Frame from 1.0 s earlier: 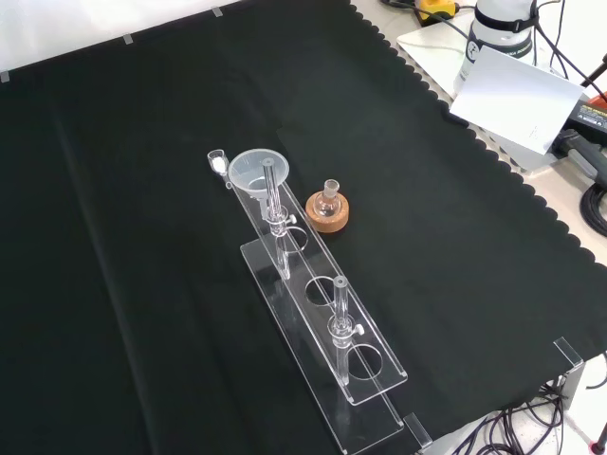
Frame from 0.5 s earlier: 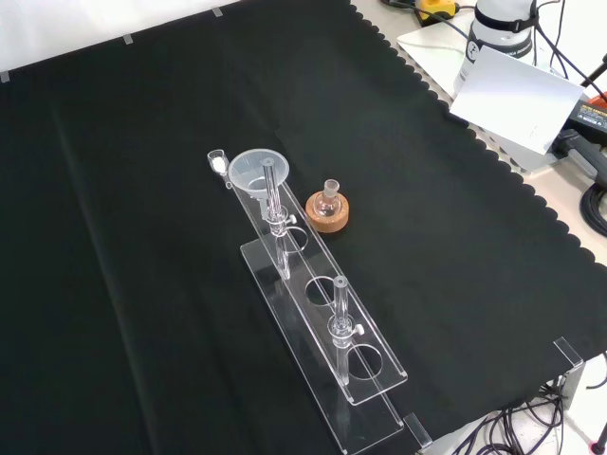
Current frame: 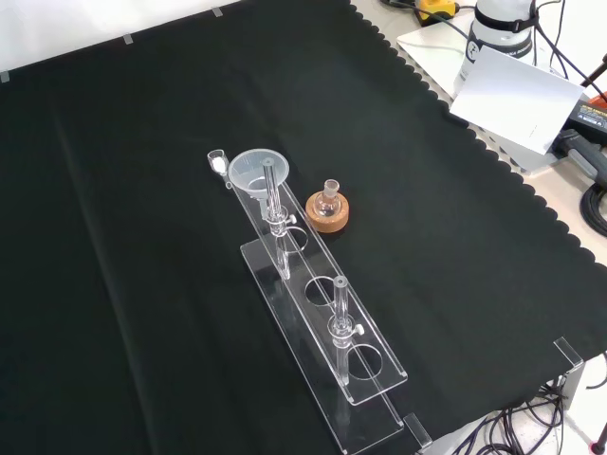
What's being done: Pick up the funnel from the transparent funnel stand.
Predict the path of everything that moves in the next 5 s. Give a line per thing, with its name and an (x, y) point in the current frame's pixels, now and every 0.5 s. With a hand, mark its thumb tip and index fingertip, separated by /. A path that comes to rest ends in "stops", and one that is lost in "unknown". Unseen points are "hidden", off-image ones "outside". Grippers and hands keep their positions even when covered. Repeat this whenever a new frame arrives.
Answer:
white five-fingered robot hand: outside outside (287, 13)/(219, 2) (293, 52)/(214, 41) (299, 91)/(210, 80) (308, 126)/(204, 116) (316, 151)/(212, 156) (320, 164)/(219, 177) (313, 173)/(218, 190) (307, 177)/(216, 193) (305, 180)/(217, 196)

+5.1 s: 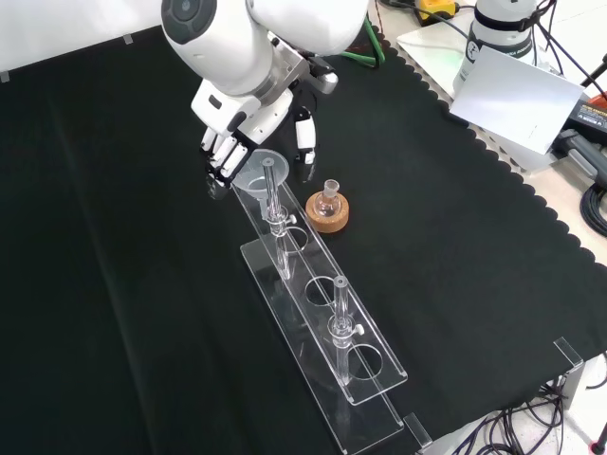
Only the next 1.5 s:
translucent plastic funnel: (259, 175) (264, 173) (268, 157) (273, 131)
white five-fingered robot hand: (304, 180)/(217, 196) (304, 178)/(226, 189) (307, 163)/(231, 170) (312, 139)/(234, 143)

